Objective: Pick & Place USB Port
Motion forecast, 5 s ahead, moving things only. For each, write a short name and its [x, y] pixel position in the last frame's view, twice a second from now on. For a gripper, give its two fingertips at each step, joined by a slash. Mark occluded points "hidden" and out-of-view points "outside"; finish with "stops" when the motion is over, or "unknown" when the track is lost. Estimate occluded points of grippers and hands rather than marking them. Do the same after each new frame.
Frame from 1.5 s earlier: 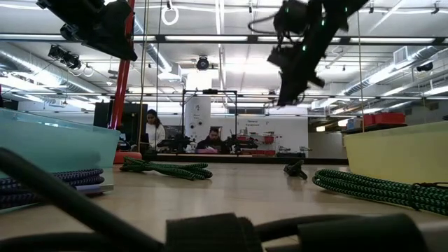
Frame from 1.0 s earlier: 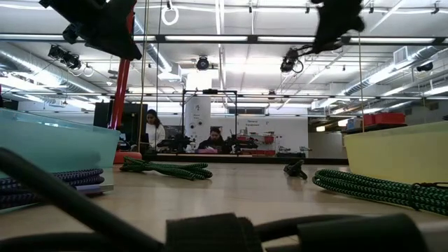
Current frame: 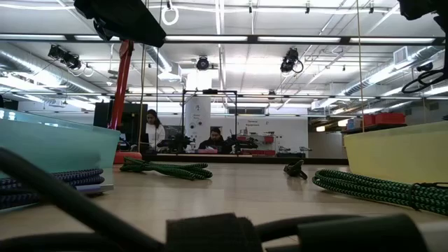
black bundled cable: [295, 170] [295, 170] [295, 170] [295, 170] [295, 170] [295, 170] [294, 170] [290, 169] [283, 167] [312, 111] [405, 96]
robot's right gripper: outside outside [438, 94]/[446, 95] [347, 68]/[352, 79] [317, 135]/[324, 139] [291, 148]/[302, 152] [288, 161]/[301, 166] [287, 173]/[300, 176] [298, 173]/[299, 173] [322, 115]/[322, 115] [431, 93]/[431, 93]

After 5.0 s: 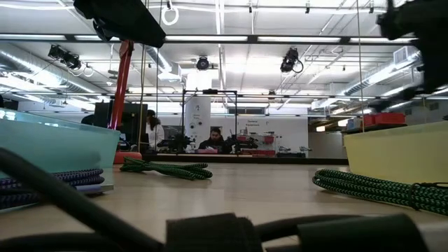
robot's left gripper: [164, 45]/[165, 38] [163, 45]/[165, 38] [163, 45]/[165, 37] [163, 45]/[165, 38] [162, 46]/[163, 38] [160, 45]/[161, 36] [155, 41]/[156, 31] stops
robot's right gripper: [431, 93]/[431, 93] outside outside outside outside outside outside outside outside outside outside

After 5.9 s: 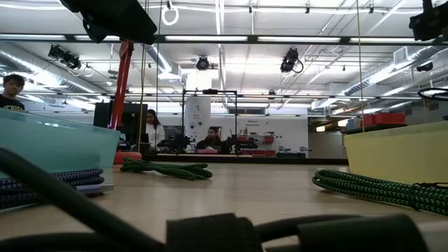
green braided cable: [167, 169] [167, 169] [167, 169] [166, 169] [165, 169] [165, 166] [140, 104] [82, 27] [34, 72] hidden hidden
robot's left gripper: [156, 41]/[156, 31] [155, 42]/[156, 32] [157, 77]/[153, 77] [168, 145]/[162, 150] [151, 164]/[142, 170] [149, 184]/[146, 186] [153, 117]/[152, 117] [68, 29]/[68, 29] outside [7, 111]/[9, 111] [44, 94]/[50, 91]
robot's right gripper: outside [416, 96]/[423, 101] [304, 56]/[311, 71] [273, 45]/[278, 61] [260, 64]/[267, 79] [257, 59]/[264, 75] [260, 64]/[267, 78] [264, 71]/[270, 84] [252, 69]/[260, 82] [252, 69]/[260, 81] [262, 63]/[267, 82]

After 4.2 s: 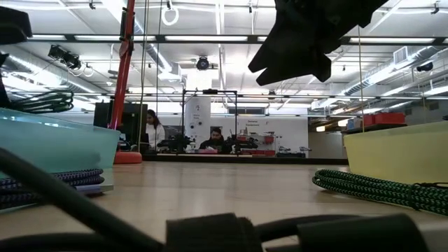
green braided cable: [389, 191] [389, 191] [389, 191] [389, 191] [389, 191] [389, 191] [361, 181] hidden hidden hidden hidden
robot's left gripper: [3, 111]/[4, 111] [6, 110]/[12, 110] [68, 59]/[71, 52] [95, 28]/[94, 16] [97, 29]/[97, 18] [97, 29]/[97, 18] [101, 25]/[101, 13] outside outside outside outside
robot's right gripper: [252, 69]/[260, 82] [252, 69]/[260, 81] [303, 37]/[301, 69] outside outside outside outside [297, 3]/[297, 3] outside outside outside

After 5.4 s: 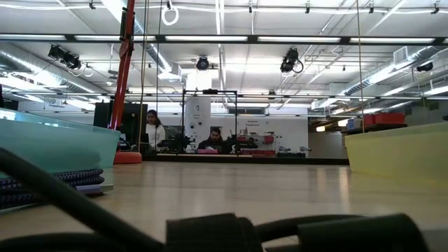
green braided cable: hidden hidden hidden [40, 41] [25, 66] hidden hidden hidden hidden hidden hidden
light blue plastic bin: [56, 146] [56, 146] [56, 146] [56, 146] [56, 146] [56, 146] [56, 146] [57, 145] [61, 145] [67, 145] [71, 145]
robot's left gripper: outside outside outside [46, 42]/[47, 41] outside [24, 88]/[30, 84] [61, 5]/outside [39, 123]/[32, 93] [2, 157]/outside [31, 169]/[24, 160] [69, 140]/[65, 127]

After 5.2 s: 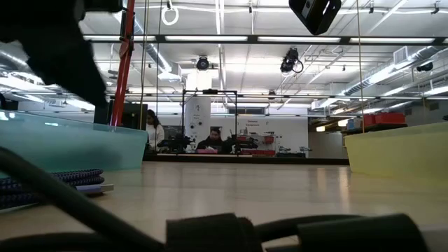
light blue plastic bin: [71, 145] [71, 145] [67, 145] [63, 145] stops
purple braided cable: [49, 188] [49, 188] [49, 188] [49, 188] [49, 188] [49, 188] [48, 188] [45, 189] [42, 190] [43, 192] [62, 194]
robot's left gripper: [103, 106]/[99, 90] [160, 96]/[155, 81] [163, 161]/[163, 155] [163, 171]/[167, 168] [174, 157]/[175, 150] [125, 110]/[121, 85] [9, 151]/outside outside outside outside outside

